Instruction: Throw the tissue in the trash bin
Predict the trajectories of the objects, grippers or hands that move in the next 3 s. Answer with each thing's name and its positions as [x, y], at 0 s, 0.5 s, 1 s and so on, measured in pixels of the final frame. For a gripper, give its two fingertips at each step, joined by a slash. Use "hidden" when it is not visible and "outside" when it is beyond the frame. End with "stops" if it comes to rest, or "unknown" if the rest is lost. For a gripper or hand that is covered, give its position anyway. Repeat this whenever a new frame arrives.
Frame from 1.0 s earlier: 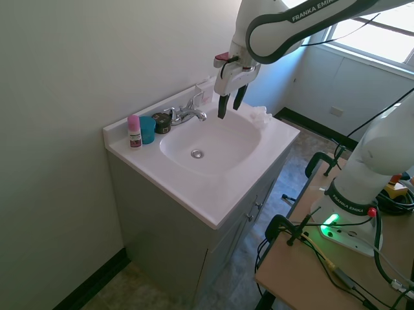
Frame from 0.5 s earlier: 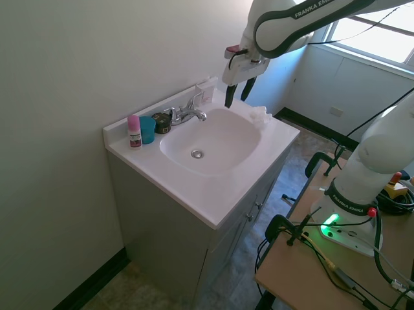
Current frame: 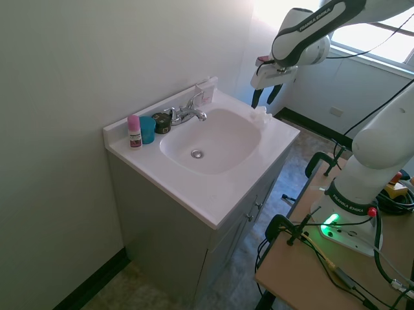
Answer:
crumpled white tissue: [260, 117] [260, 117] [257, 119] [256, 117] [254, 114] [265, 89] [272, 85]
robot gripper with black fingers: [254, 108]/[268, 104] [247, 118]/[263, 114] [246, 121]/[257, 118] [247, 118]/[255, 116] [249, 113]/[253, 112] [262, 86]/[266, 86] [269, 82]/[272, 82]

